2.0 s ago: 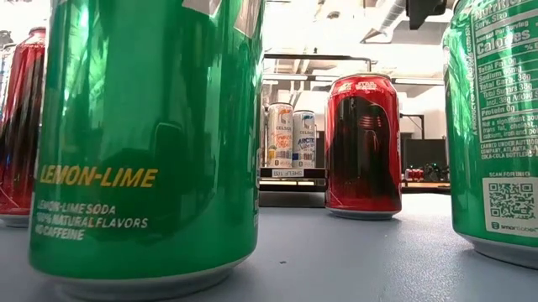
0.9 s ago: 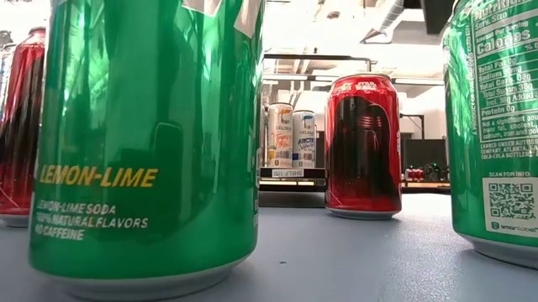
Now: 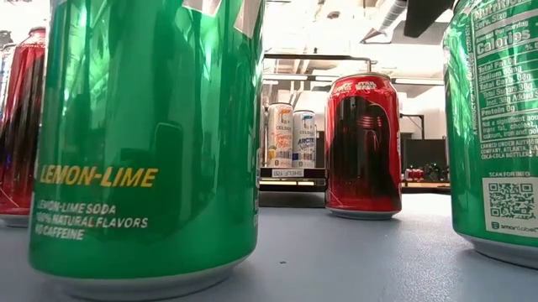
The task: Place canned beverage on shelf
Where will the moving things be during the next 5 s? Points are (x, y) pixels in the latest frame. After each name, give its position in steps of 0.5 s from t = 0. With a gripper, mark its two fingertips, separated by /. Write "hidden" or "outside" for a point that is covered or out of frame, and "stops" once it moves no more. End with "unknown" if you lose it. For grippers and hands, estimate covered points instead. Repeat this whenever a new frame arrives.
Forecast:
robot's right gripper: outside/(415, 16) outside/(421, 3) outside outside outside outside/(363, 4) outside/(345, 4) outside/(324, 2) outside outside outside

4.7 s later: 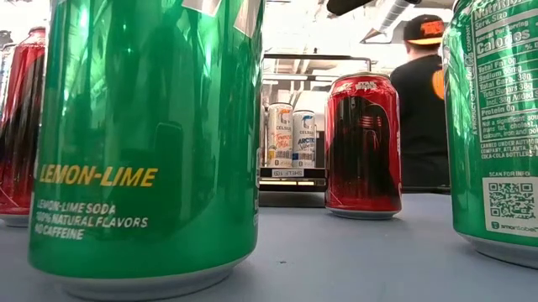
robot's left gripper: outside outside outside outside outside outside outside (252, 43)/(242, 25) (252, 76)/(240, 61) (253, 93)/(243, 83) (259, 100)/(253, 91)
robot's right gripper: outside outside outside outside outside outside/(337, 3) outside/(361, 1) outside/(354, 5) (313, 22)/(328, 27) (285, 37)/(296, 44) (293, 52)/(296, 62)

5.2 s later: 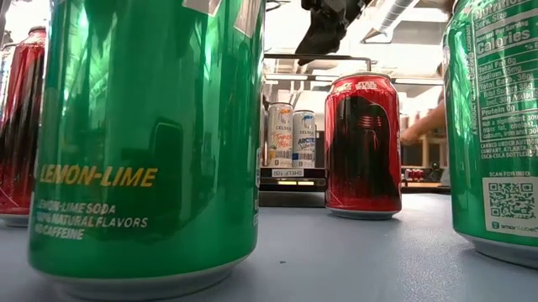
robot's left gripper: (265, 94)/(260, 85) (251, 56)/(251, 44) (219, 16)/outside (209, 20)/(214, 1) (209, 22)/(215, 3) stops
robot's right gripper: (295, 56)/(298, 65) (281, 38)/(280, 47) (245, 45)/(245, 53) (236, 78)/(237, 84) (237, 95)/(238, 102) (242, 98)/(243, 105) (244, 107)/(247, 114) (245, 107)/(248, 112) (242, 93)/(243, 98) (241, 94)/(241, 99) (245, 98)/(247, 102)

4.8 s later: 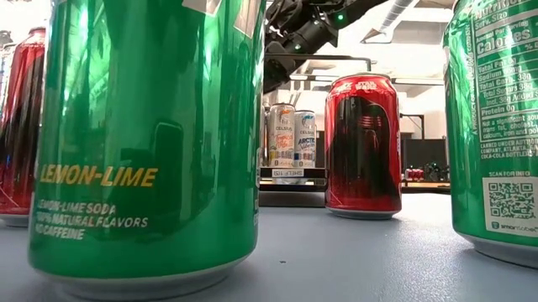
white and orange Celsius can: hidden (269, 125) (303, 114) (312, 120) (317, 128) (318, 132) (315, 133) (313, 134) (312, 134) (311, 134) (308, 134)
robot's right gripper: (243, 96)/(243, 101) (255, 91)/(260, 98) (294, 79)/(304, 86) (312, 93)/(325, 97) (308, 100)/(321, 103) (311, 101)/(324, 104) (302, 110)/(316, 111) stops

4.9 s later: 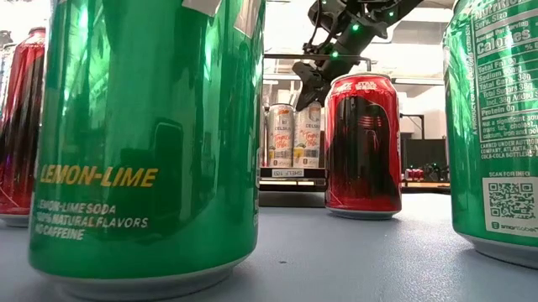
robot's left gripper: (206, 29)/(213, 12) (206, 29)/(213, 12) (206, 29)/(213, 12) (206, 28)/(214, 11) outside outside outside (82, 15)/outside (106, 13)/outside (104, 52)/(54, 9) (81, 74)/(40, 47)
robot's right gripper: (298, 109)/(312, 110) (301, 111)/(315, 112) (298, 108)/(315, 110) (294, 88)/(309, 90) outside outside outside outside outside stops

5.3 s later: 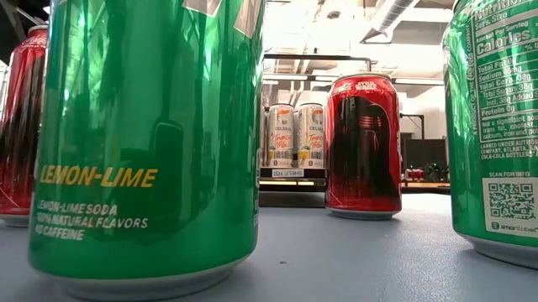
white and blue Celsius can: (0, 126) hidden hidden hidden hidden hidden hidden hidden hidden (259, 2) (265, 5)
red and black Coca-Cola can: (35, 128) (46, 127) stops
robot's left gripper: (71, 73)/(35, 49) outside outside outside outside outside outside outside outside outside outside
robot's right gripper: outside outside outside outside outside outside outside outside outside outside outside/(240, 0)

